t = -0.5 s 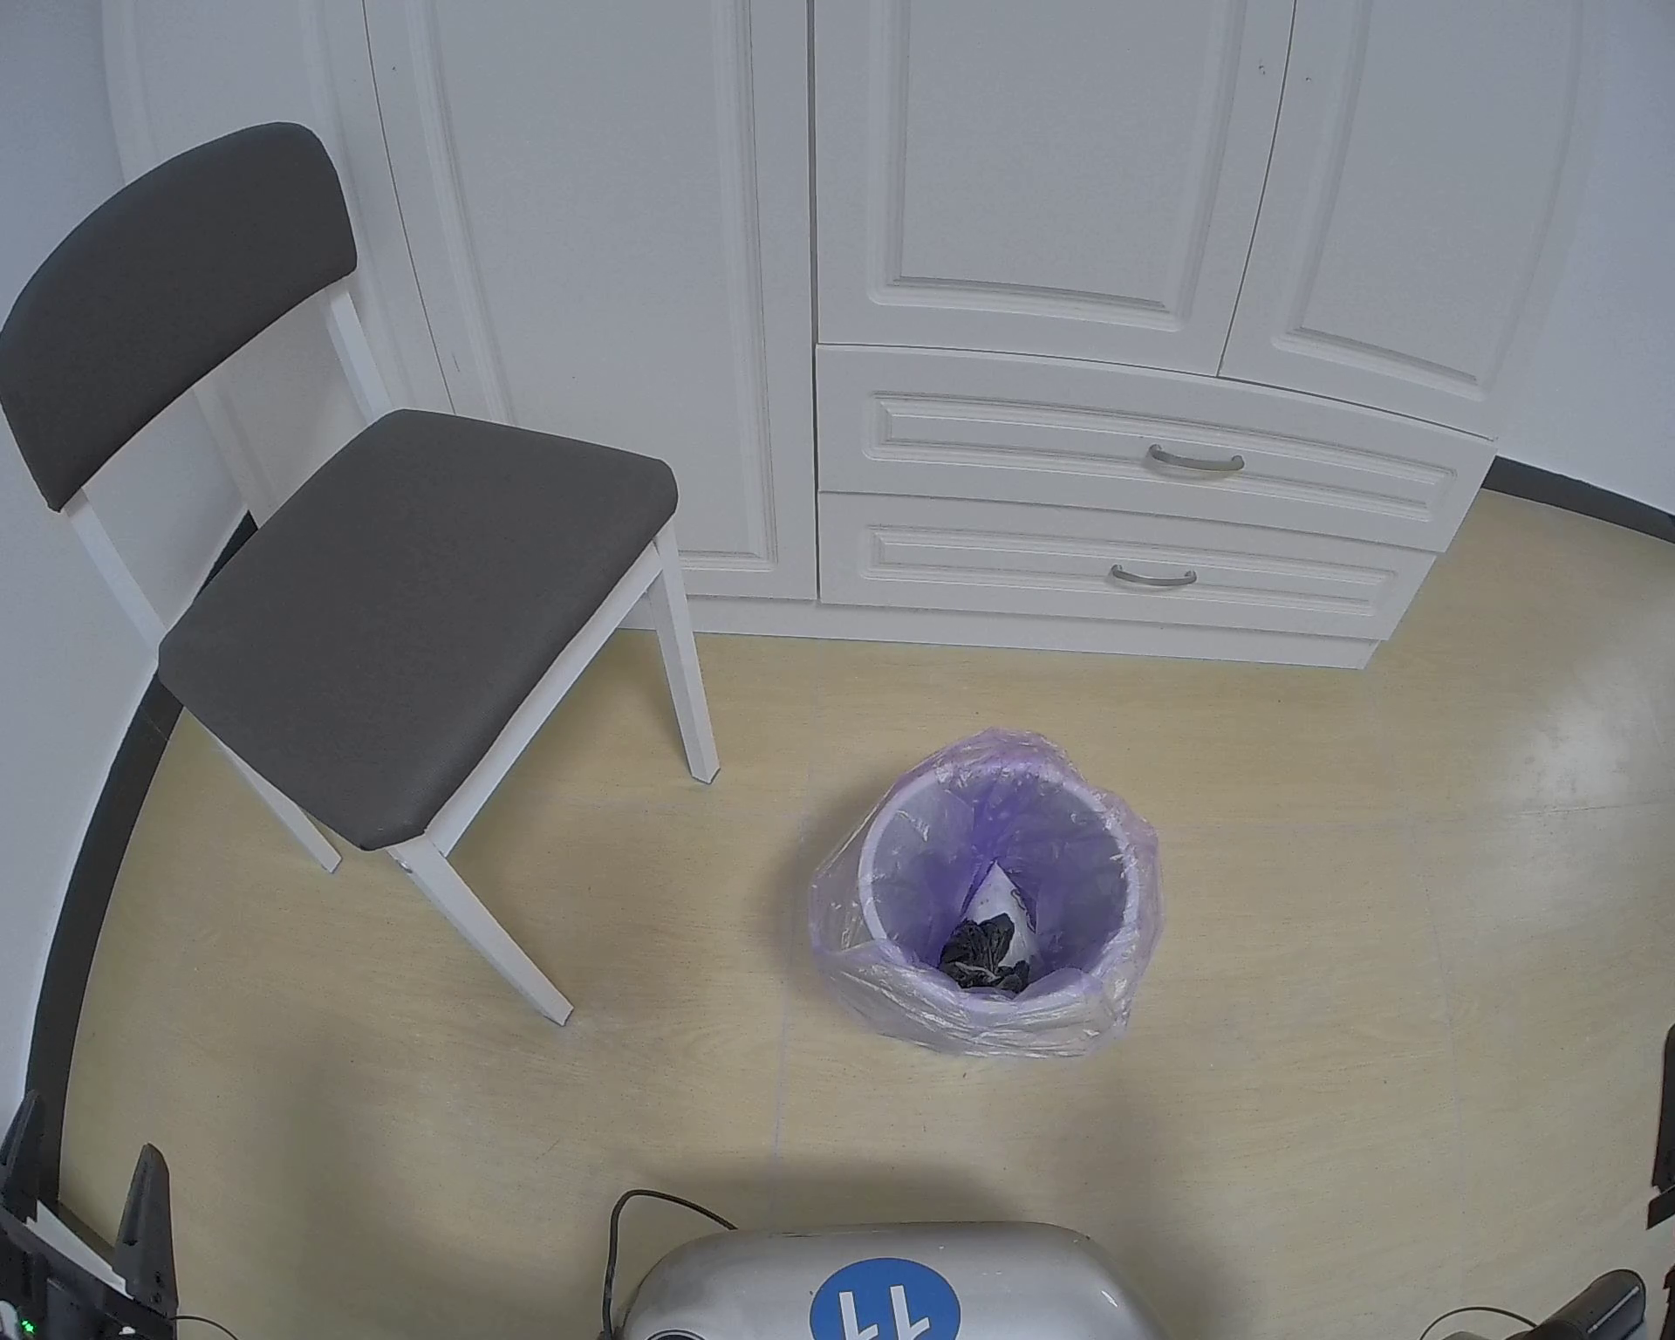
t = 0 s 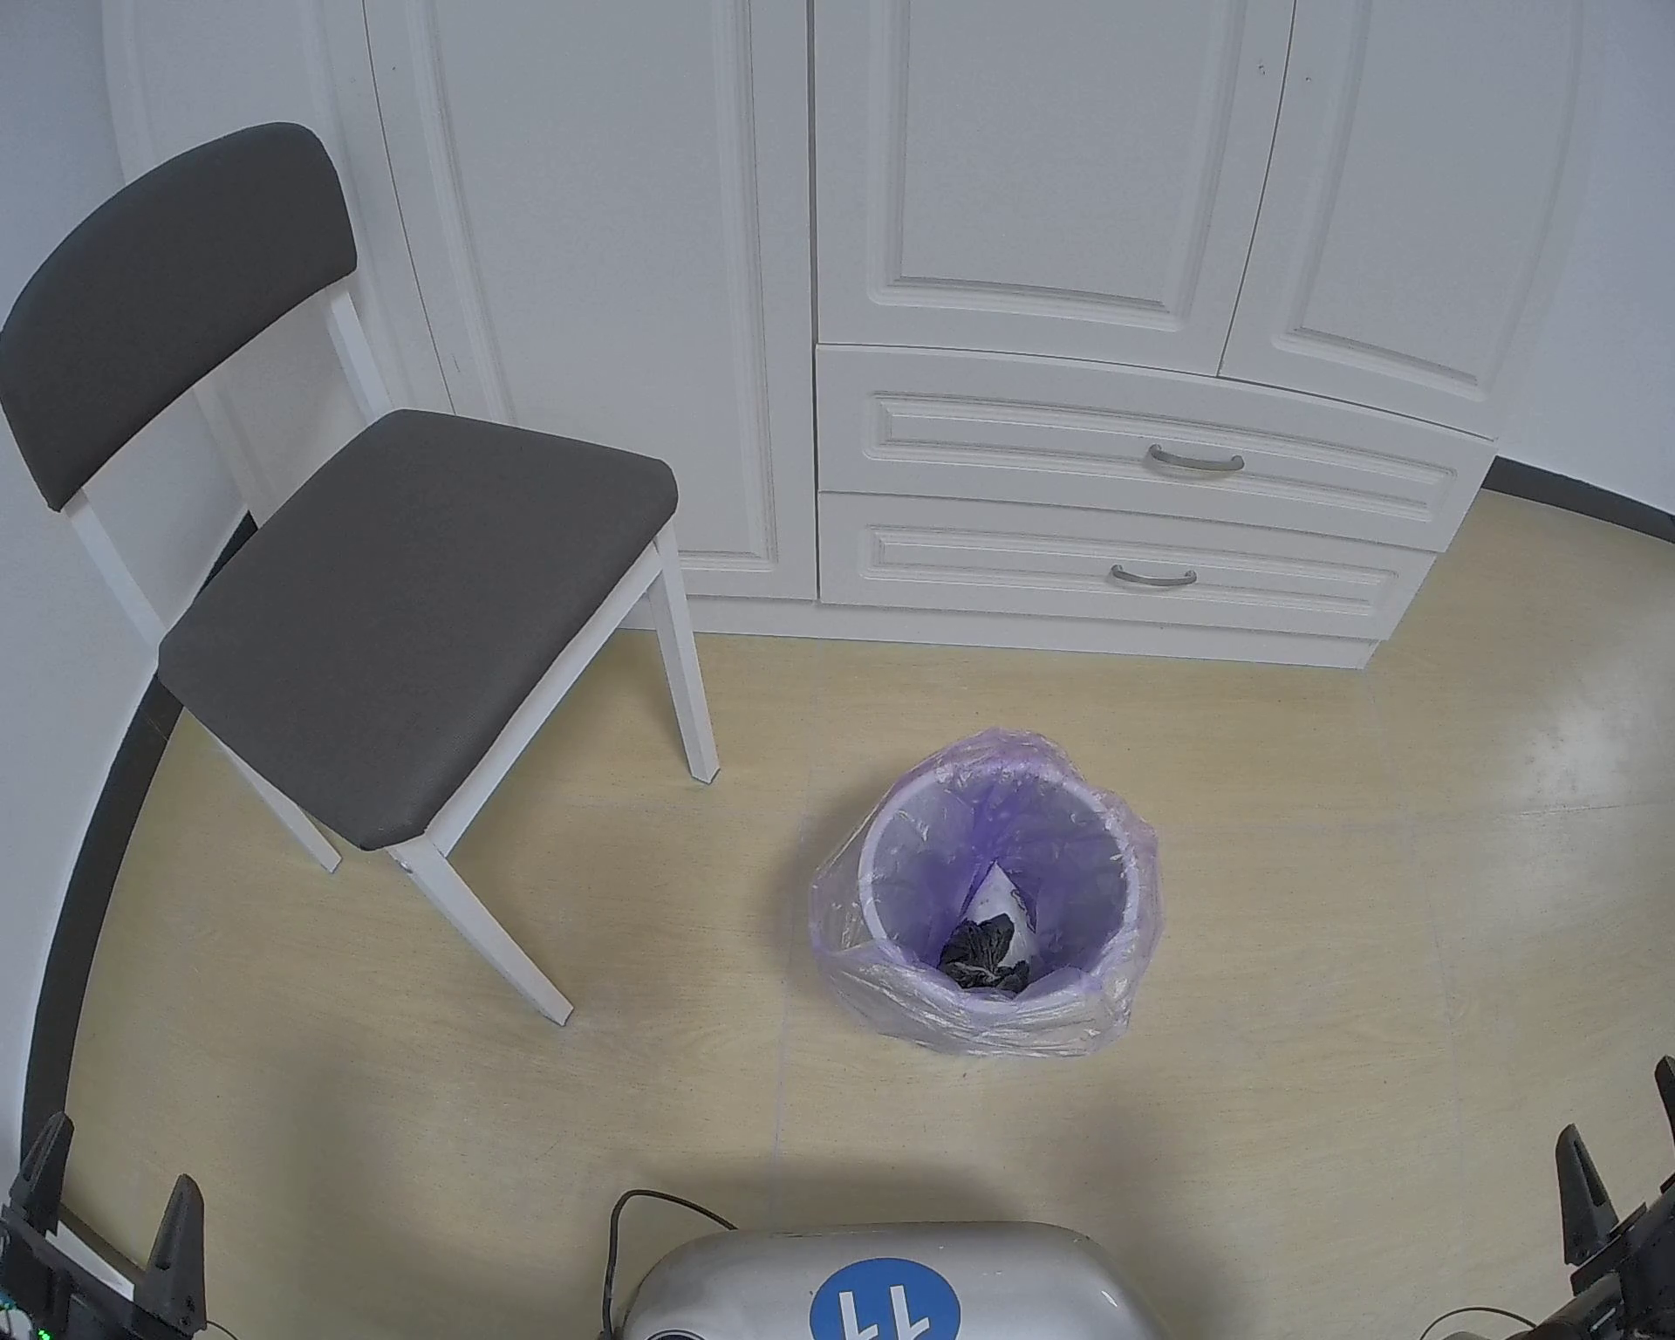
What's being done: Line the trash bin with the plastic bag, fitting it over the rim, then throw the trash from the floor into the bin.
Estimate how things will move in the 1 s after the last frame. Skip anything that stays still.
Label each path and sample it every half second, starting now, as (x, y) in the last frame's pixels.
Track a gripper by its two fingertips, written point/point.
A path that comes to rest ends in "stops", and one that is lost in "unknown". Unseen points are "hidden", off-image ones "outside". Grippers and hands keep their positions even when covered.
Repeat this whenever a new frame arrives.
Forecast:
robot's right gripper: (1570, 1131)/(1660, 1066) (1567, 1133)/(1654, 1073) (1547, 1155)/(1639, 1088)

